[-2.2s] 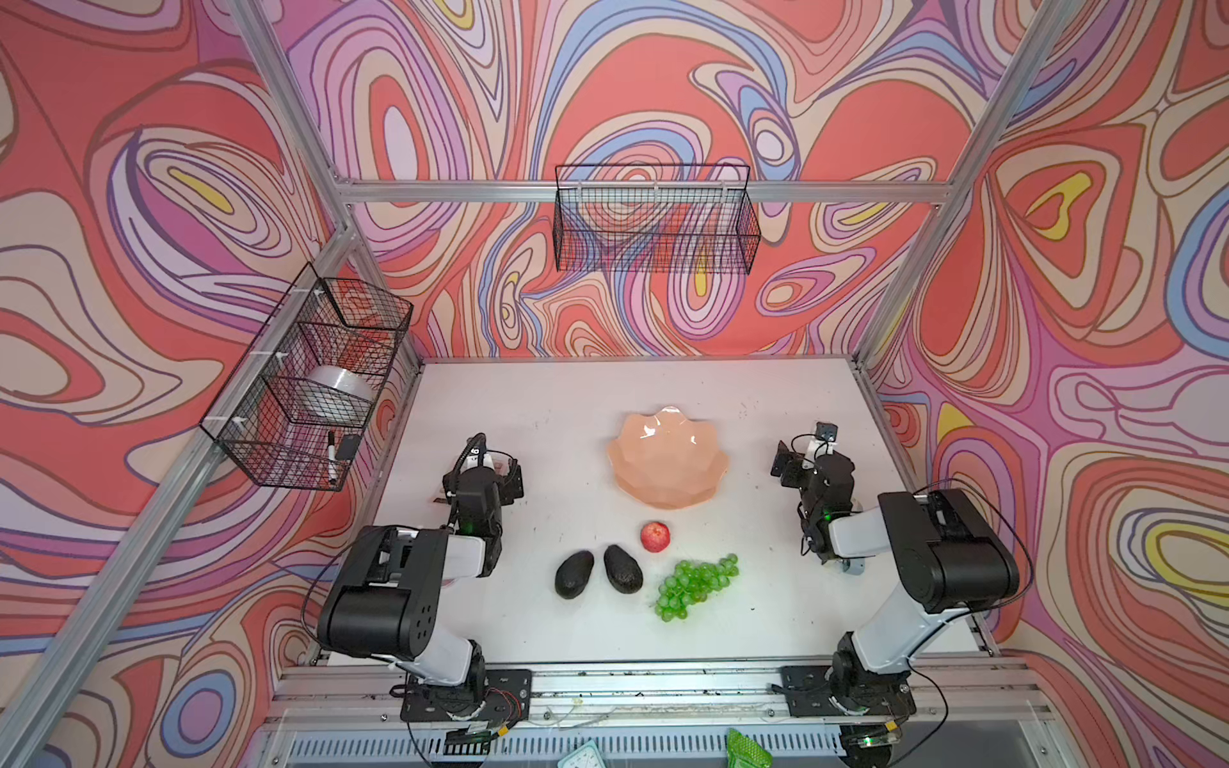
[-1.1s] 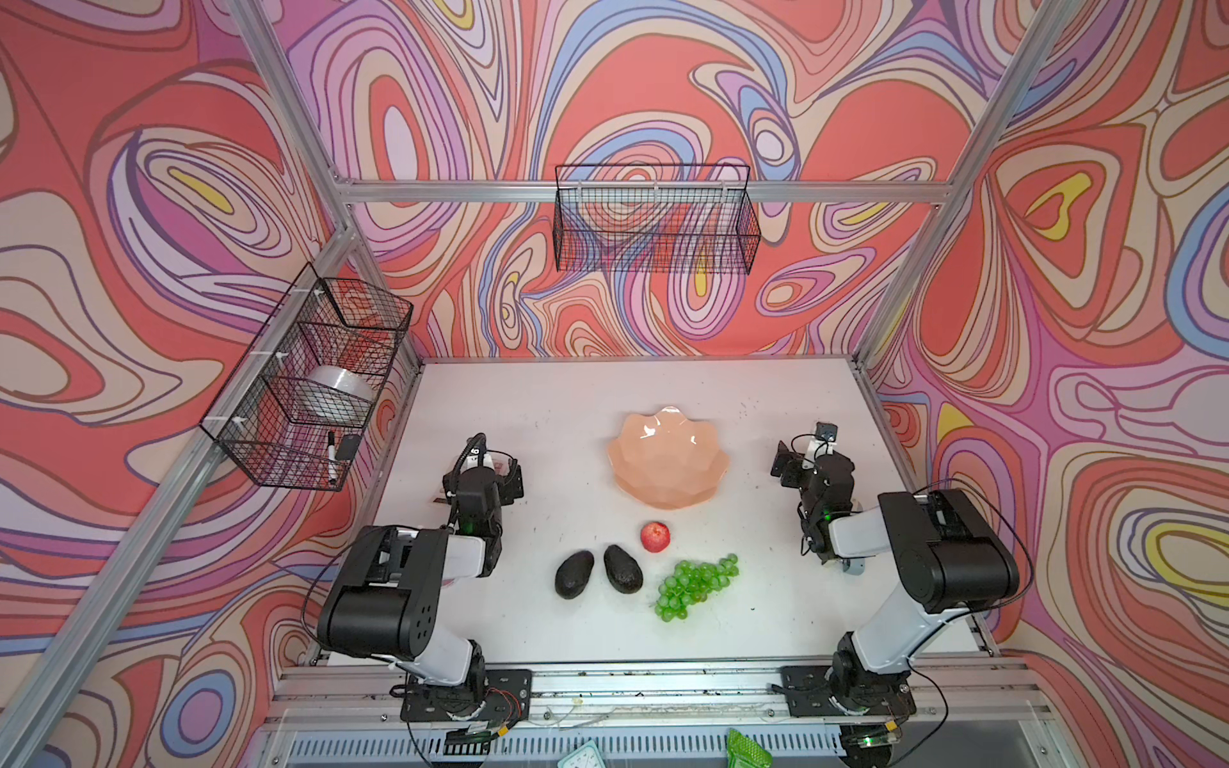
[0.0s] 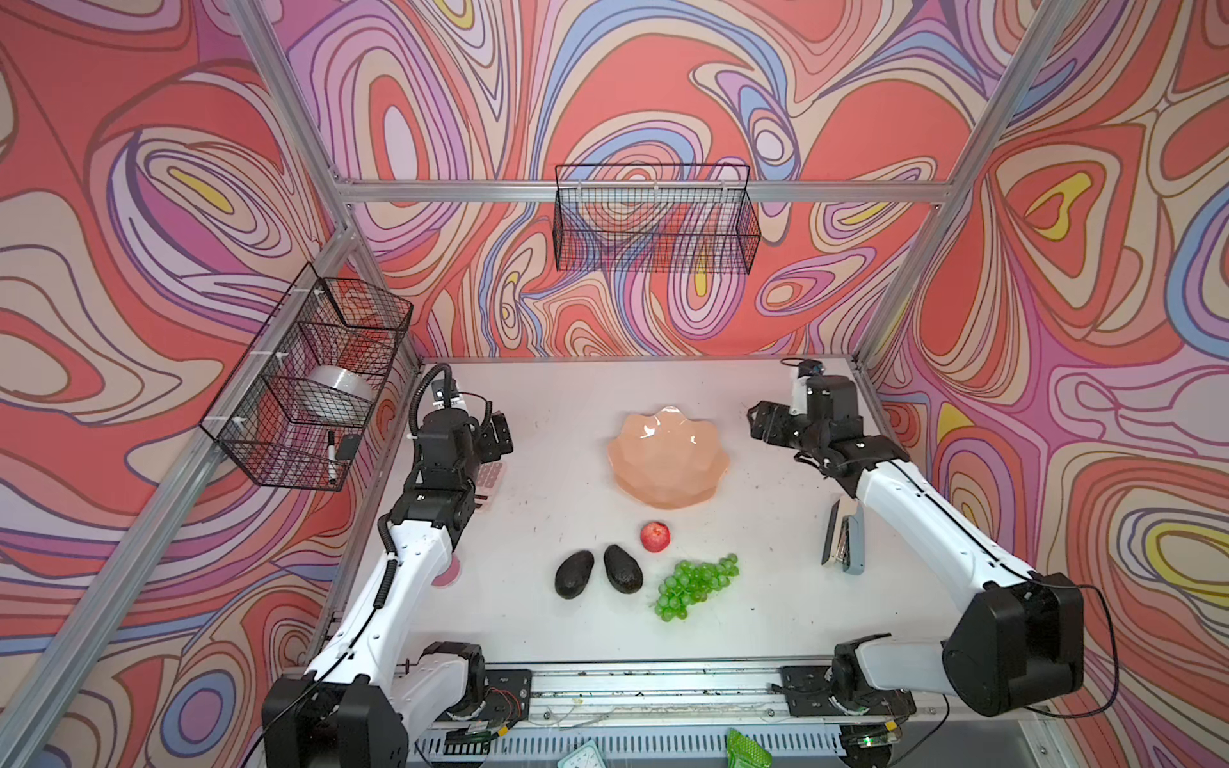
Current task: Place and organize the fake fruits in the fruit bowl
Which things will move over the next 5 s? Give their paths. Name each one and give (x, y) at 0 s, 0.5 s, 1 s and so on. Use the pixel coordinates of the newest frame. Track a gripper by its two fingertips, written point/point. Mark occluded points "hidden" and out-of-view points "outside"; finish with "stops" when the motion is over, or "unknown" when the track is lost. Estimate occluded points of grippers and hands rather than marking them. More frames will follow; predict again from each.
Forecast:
red apple: (655, 536) (655, 536) (655, 536) (655, 536) (655, 536) hidden hidden hidden hidden (661, 459) (661, 459)
robot's left gripper: (447, 425)/(498, 415) (455, 431)/(505, 424) (451, 432)/(502, 424) (448, 432)/(500, 424) (448, 433)/(499, 424) (446, 435)/(497, 425) (443, 437)/(495, 427) (444, 438)/(495, 428) (445, 443)/(496, 432) (475, 495)/(520, 482) (539, 569)/(584, 571)
robot's right gripper: (748, 413)/(785, 421) (659, 514)/(695, 511) (642, 523)/(674, 523) (641, 538)/(669, 537) (643, 535)/(665, 533) (634, 462)/(657, 459) (655, 453)/(675, 451) (654, 465)/(673, 463) (650, 463)/(674, 461) (650, 420)/(687, 420) (663, 402)/(704, 406)

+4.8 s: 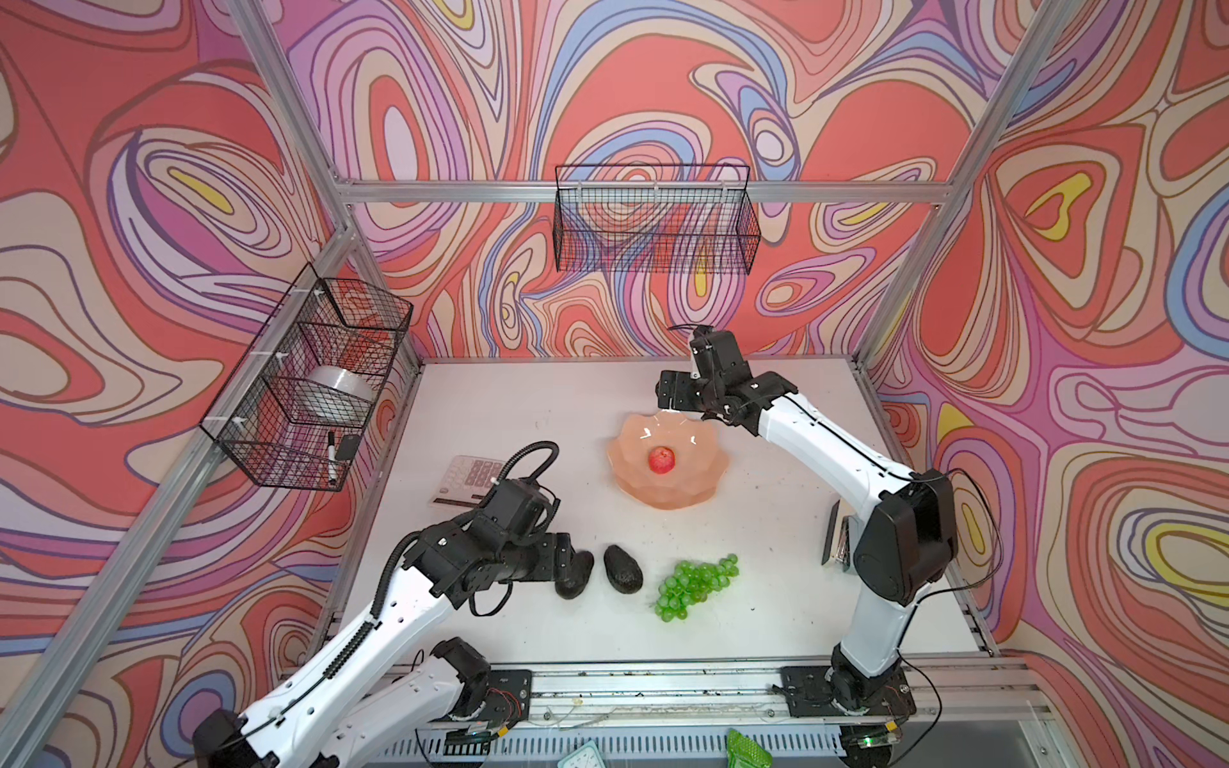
dark avocado: (574, 574) (574, 574) (574, 574) hidden hidden (678, 468) stops
robot's left gripper: (528, 558)/(572, 556) (546, 575)/(591, 577) (557, 580)/(586, 582) (579, 505)/(606, 509) (654, 462)/(678, 470) (669, 469)/(692, 476) (666, 478)/(689, 485) (662, 466)/(692, 473) (551, 430)/(597, 431) (467, 451)/(520, 437) (458, 462)/(510, 446)
robot's right gripper: (658, 388)/(699, 392) (673, 402)/(714, 407) (681, 395)/(722, 401) (700, 392)/(739, 403) (753, 388)/(789, 409) (750, 395)/(787, 414) (748, 395)/(785, 415) (750, 392)/(786, 410) (673, 446)/(710, 444) (617, 545)/(653, 528) (609, 582)/(643, 565)

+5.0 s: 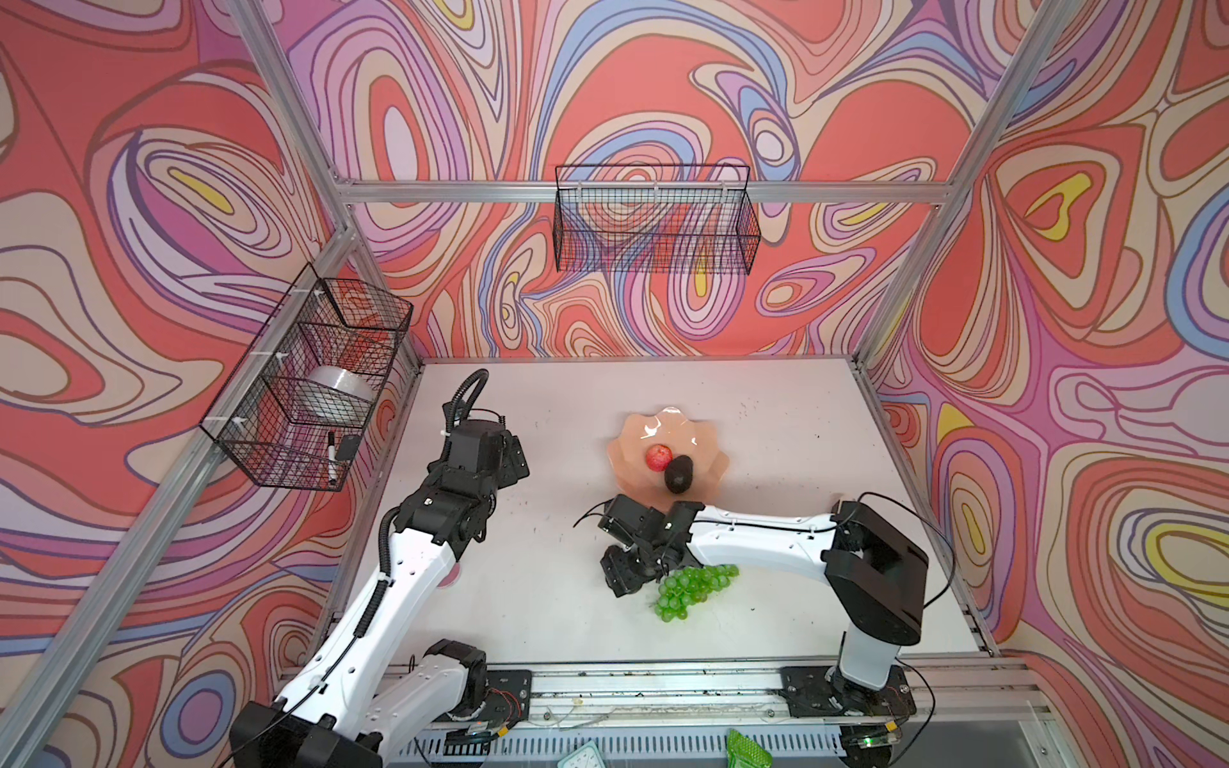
dark avocado: (622, 568) (616, 561) (651, 453) (649, 467) stops
robot's right gripper: (609, 582)/(643, 565) (604, 569)/(626, 557) (636, 458)/(660, 452) (636, 474)/(658, 466) (635, 479)/(656, 470) (633, 476)/(657, 467) (639, 464)/(666, 454) (653, 558)/(679, 538) (657, 576)/(684, 558) (657, 582)/(683, 566) (664, 579)/(677, 571)

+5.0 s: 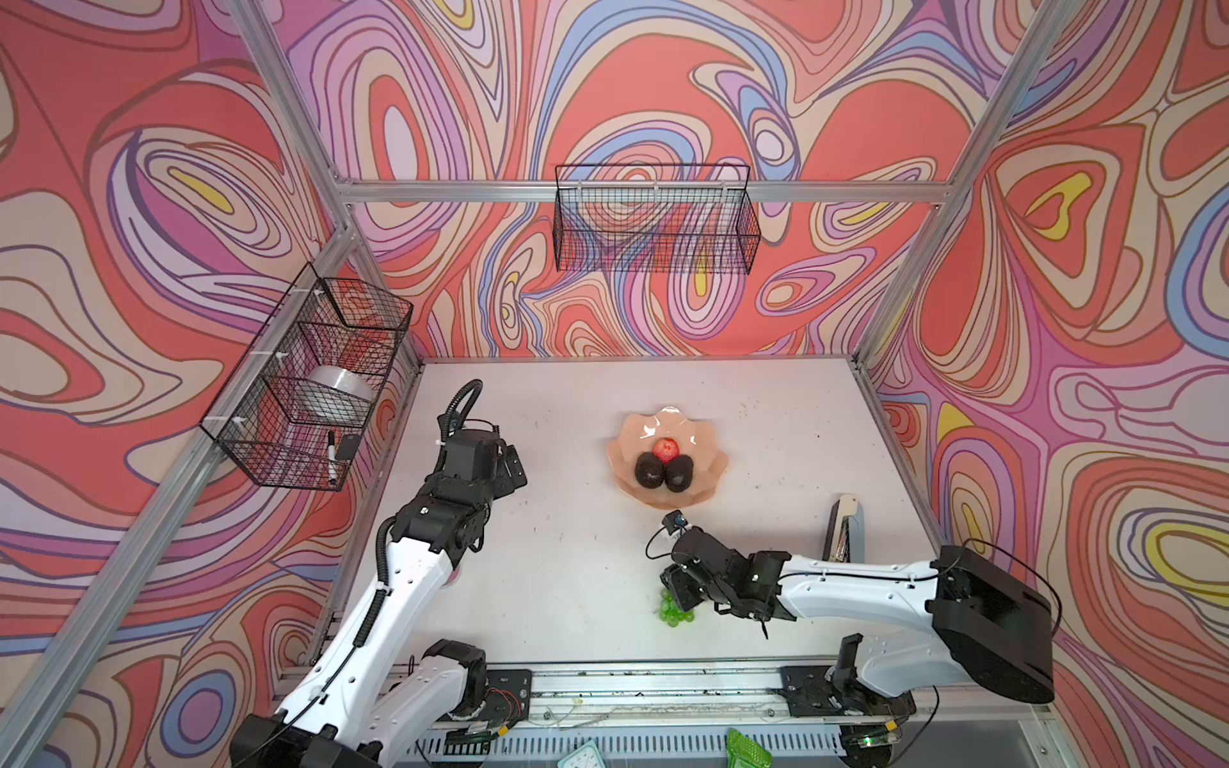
green grape bunch: (693, 589) (671, 571) (636, 555) (626, 553) (626, 553) (626, 555) (623, 555) (616, 548) (609, 519) (656, 463) (681, 442)
robot's right gripper: (663, 579)/(678, 571) (657, 560)/(663, 557) (632, 498)/(638, 496) (625, 510)/(655, 502) (618, 543)/(654, 536) (607, 548)/(642, 543) (611, 541)/(624, 539) (605, 531)/(611, 530) (604, 496)/(607, 495) (656, 437)/(659, 437) (681, 413)/(684, 413)

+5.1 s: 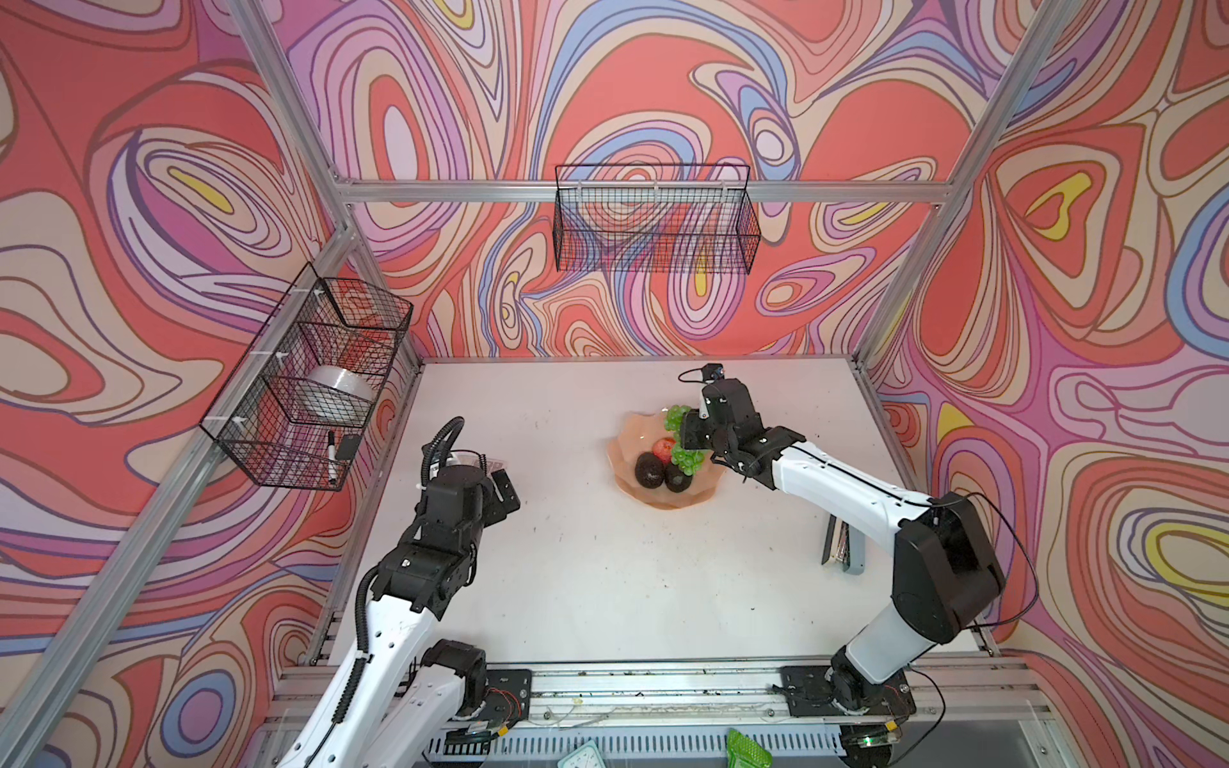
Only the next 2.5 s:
robot's left gripper: (450, 496)/(502, 475) (451, 496)/(503, 476) (451, 494)/(502, 473) (436, 500)/(487, 481) (452, 486)/(500, 477) (463, 469)/(510, 464)
robot's right gripper: (684, 419)/(686, 419) (683, 429)/(695, 429) (673, 421)/(707, 421) (758, 422)/(804, 427) (788, 447)/(832, 455) (782, 443)/(826, 450)

